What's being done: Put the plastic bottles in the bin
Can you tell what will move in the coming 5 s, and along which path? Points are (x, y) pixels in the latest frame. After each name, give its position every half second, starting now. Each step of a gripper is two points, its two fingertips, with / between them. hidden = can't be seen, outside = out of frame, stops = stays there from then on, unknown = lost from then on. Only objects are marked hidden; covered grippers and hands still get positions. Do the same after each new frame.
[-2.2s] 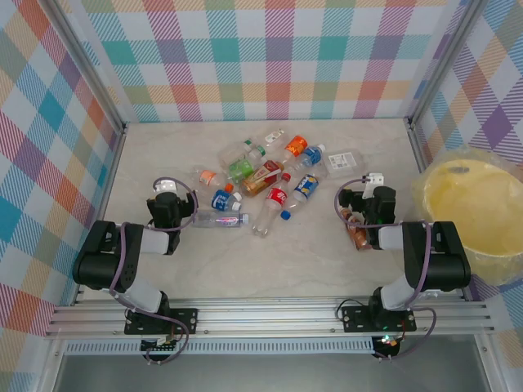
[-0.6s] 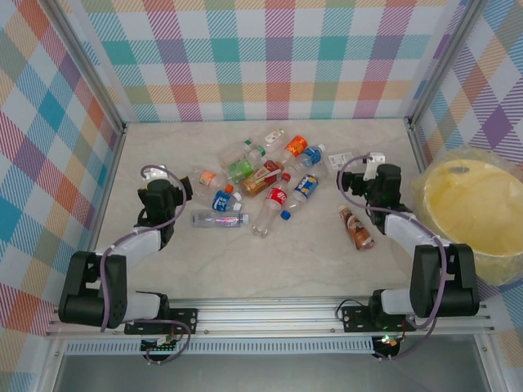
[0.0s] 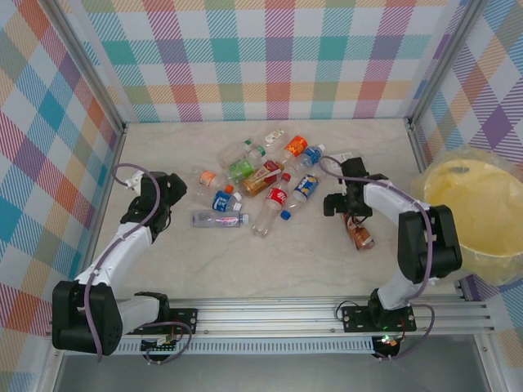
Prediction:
brown drink bottle: (356, 228) (356, 228) (362, 201) (373, 158) hidden hidden hidden hidden hidden (442, 225) (442, 225)
robot's left gripper: (150, 202)/(173, 182) (149, 204)/(170, 183) (150, 204)/(170, 182) (155, 199)/(175, 178) (157, 195)/(176, 173) (164, 199)/(181, 175) (174, 214)/(188, 188) (176, 228)/(189, 202) (181, 234)/(192, 207) (195, 235)/(204, 209) (196, 235)/(200, 213)
robot's right gripper: (331, 211)/(356, 211) (336, 215)/(350, 212) (341, 210)/(349, 208) (365, 132)/(376, 131) (463, 103)/(478, 105) (468, 156)/(481, 161) (445, 167)/(464, 177) (438, 149)/(461, 163) (339, 139)/(366, 140) (304, 163)/(328, 162) (300, 178)/(324, 178)

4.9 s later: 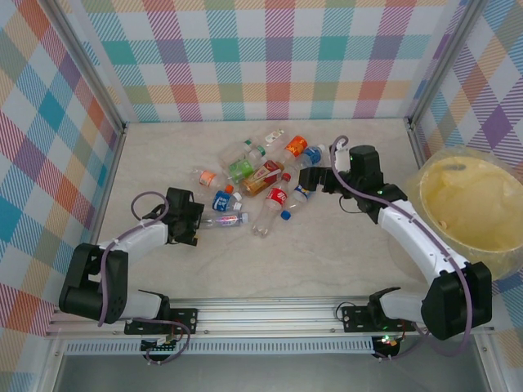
clear slim water bottle: (219, 220) (219, 223) (224, 207) (236, 185) (263, 185) (269, 185) (273, 183) (309, 154) (364, 108) (468, 133) (502, 174)
robot's left gripper: (196, 234)/(201, 212) (196, 234)/(199, 218) (187, 216)/(193, 202) (212, 168)/(222, 161) (247, 161)/(257, 159) (254, 161)/(263, 160) (248, 155)/(267, 150) (207, 159)/(230, 143) (201, 180)/(224, 161) (205, 178)/(228, 160) (208, 176)/(230, 158)
robot's right gripper: (300, 175)/(323, 175) (298, 184)/(321, 183) (290, 192)/(313, 187) (267, 194)/(285, 188) (262, 199)/(276, 191) (265, 197)/(275, 193) (268, 197)/(278, 193) (299, 179)/(312, 174) (358, 122)/(377, 118) (451, 153)/(474, 159) (476, 196)/(496, 207)

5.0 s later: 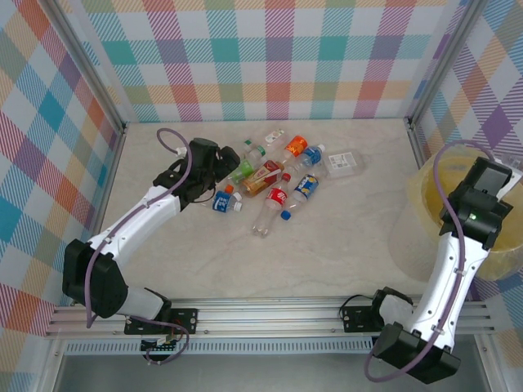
square clear bottle with white label: (343, 163) (343, 163) (343, 163) (343, 163) (343, 163) (343, 163) (343, 163) (342, 164) (346, 172) (350, 180) (353, 187)
Pepsi bottle with blue cap: (303, 191) (303, 191) (303, 191) (303, 191) (303, 191) (303, 191) (303, 191) (303, 191) (307, 193) (311, 195) (314, 197)
small blue-label water bottle: (305, 160) (305, 160) (305, 160) (305, 160) (305, 160) (305, 160) (305, 160) (305, 160) (308, 162) (311, 165) (314, 166)
robot's left gripper: (208, 176)/(230, 158) (206, 179)/(229, 160) (205, 182)/(227, 163) (200, 187)/(221, 167) (193, 199)/(214, 178) (188, 201)/(208, 178) (184, 204)/(203, 181) (181, 206)/(200, 182) stops
robot's right gripper: (476, 196)/(496, 207) (458, 200)/(482, 216) (447, 191)/(474, 210) (424, 157)/(455, 177) (358, 135)/(389, 143) (332, 146)/(360, 151) (333, 149)/(359, 156) (331, 152)/(357, 156) (340, 161)/(367, 162) (340, 184)/(367, 180) (351, 172)/(378, 182)

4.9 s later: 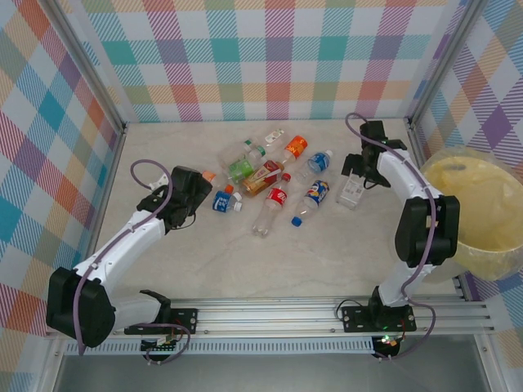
square clear bottle with white label: (353, 187) (353, 188) (353, 181) (356, 163) (359, 146) (383, 134) (439, 131) (489, 152) hidden hidden hidden
robot's left gripper: (181, 209)/(200, 186) (181, 209)/(200, 186) (179, 209)/(199, 186) (180, 209)/(199, 186) (181, 209)/(200, 187) (183, 210)/(203, 188) (190, 209)/(210, 187) (198, 207)/(217, 185) (204, 204)/(222, 182) (202, 209)/(220, 187) (199, 211)/(217, 189)
robot's right gripper: (351, 172)/(379, 180) (345, 176)/(370, 189) (343, 184)/(365, 194) (346, 181)/(365, 189) (341, 152)/(362, 158) (350, 132)/(373, 135) (403, 123)/(431, 131) (466, 156)/(496, 173) (485, 203)/(514, 222) (484, 202)/(520, 226) (407, 143)/(442, 160)

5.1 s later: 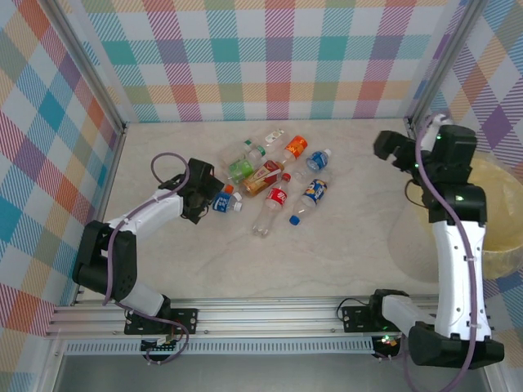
blue-label bottle with white cap: (217, 200) (217, 200) (216, 200) (226, 190) (250, 177) (260, 175) (264, 173) (300, 160) (358, 138) hidden hidden
robot's left gripper: (198, 211)/(215, 188) (192, 206)/(203, 183) (197, 207)/(202, 190) (202, 179)/(211, 165) (244, 156)/(255, 150) (255, 156)/(265, 151) (256, 156)/(266, 151) (244, 149)/(260, 139) (217, 159)/(238, 144) (213, 167)/(233, 150) (211, 171)/(231, 153)
robot's right gripper: (383, 137)/(414, 150) (304, 149)/(325, 147) (291, 165)/(310, 164) (279, 168)/(297, 164) (256, 180)/(273, 173) (252, 183)/(268, 178) (254, 178)/(265, 176) (275, 170)/(289, 169) (343, 137)/(361, 137) (423, 139)/(444, 146) (466, 167)/(489, 178)

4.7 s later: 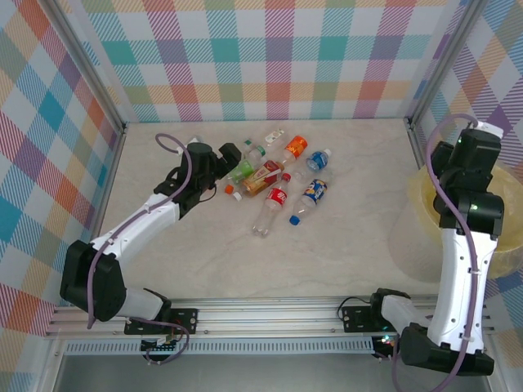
Pepsi bottle with blue cap: (312, 195) (312, 195) (312, 195) (312, 195) (312, 195) (312, 195) (312, 195) (312, 195) (313, 196) (314, 195) (321, 189)
robot's left gripper: (212, 169)/(233, 151) (209, 174)/(228, 155) (207, 179)/(226, 159) (206, 184)/(225, 163) (206, 189)/(223, 167) (207, 192)/(224, 170) (208, 195)/(225, 174) (209, 196)/(228, 177) (206, 198)/(226, 179) (207, 200)/(227, 182) (209, 200)/(229, 181)
robot's right gripper: (447, 150)/(470, 159) (461, 180)/(484, 189) (444, 183)/(473, 194) (442, 171)/(475, 188) (396, 148)/(426, 162) (325, 154)/(353, 153) (307, 162)/(335, 171) (305, 171)/(329, 186) (311, 183)/(330, 195) (314, 188)/(328, 196) (321, 181)/(331, 186)

